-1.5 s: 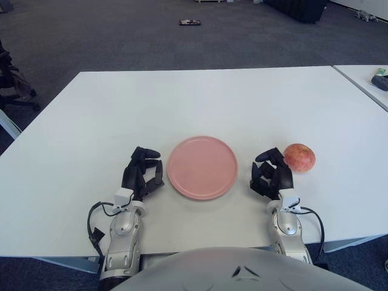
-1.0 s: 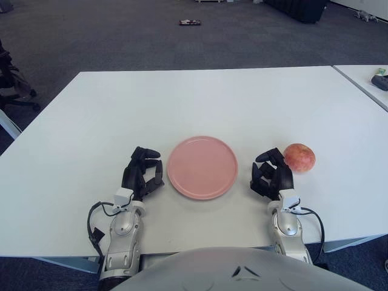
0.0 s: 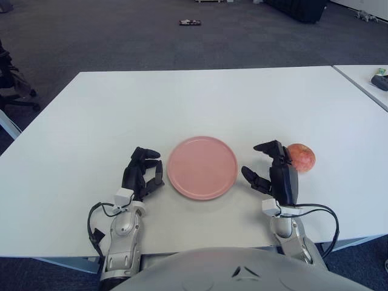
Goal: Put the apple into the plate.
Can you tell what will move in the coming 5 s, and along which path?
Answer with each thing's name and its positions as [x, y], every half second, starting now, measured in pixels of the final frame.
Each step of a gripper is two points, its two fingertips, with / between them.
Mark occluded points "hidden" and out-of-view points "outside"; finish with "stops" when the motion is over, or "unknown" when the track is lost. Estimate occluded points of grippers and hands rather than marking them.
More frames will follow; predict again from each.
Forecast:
red apple: [299, 158] [299, 158] [299, 158] [299, 158] [299, 158] [298, 157] [296, 152] stops
right gripper: [243, 167]/[254, 148] [253, 161]/[277, 133] [263, 154]/[300, 117] [270, 152]/[313, 113] [276, 154]/[319, 117] [274, 161]/[308, 126] [272, 158]/[303, 127] [272, 155]/[300, 127] [273, 153]/[298, 128] [274, 154]/[295, 132] [276, 156]/[293, 136]

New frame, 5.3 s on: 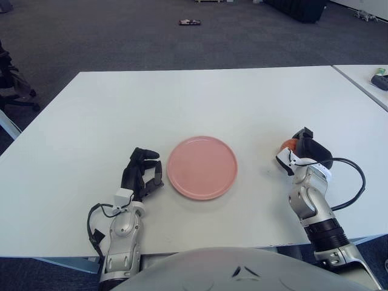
red apple: [295, 152] [292, 151] [278, 143] [264, 134] [237, 142] [221, 158] [216, 168] [216, 175] [207, 171] [199, 153] [202, 156]
right gripper: [276, 157]/[293, 137] [275, 155]/[293, 136] [261, 148]/[279, 126] [247, 141]/[265, 116] [223, 156]/[233, 122] [213, 178]/[209, 141] [211, 189]/[201, 153] [212, 196]/[200, 161] [208, 192]/[196, 145] [206, 192]/[198, 139] [223, 172]/[214, 128]

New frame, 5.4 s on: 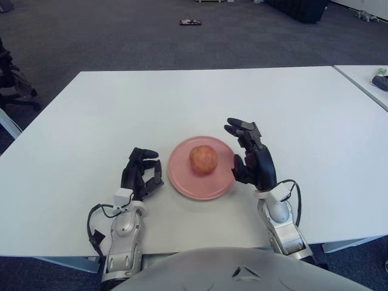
red apple: [204, 159] [202, 159] [201, 159] [200, 159] [201, 162] [205, 167] [207, 169] stops
right gripper: [236, 155]/[228, 120] [243, 154]/[237, 130] [250, 154]/[245, 140] [257, 153]/[254, 150] stops

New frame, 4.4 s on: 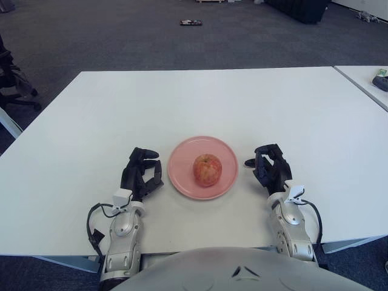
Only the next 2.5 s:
left gripper: [159, 161]/[159, 155] [159, 160]/[159, 155] [159, 160]/[158, 154] [158, 158]/[158, 152] [158, 155]/[158, 150] [159, 152]/[158, 147]

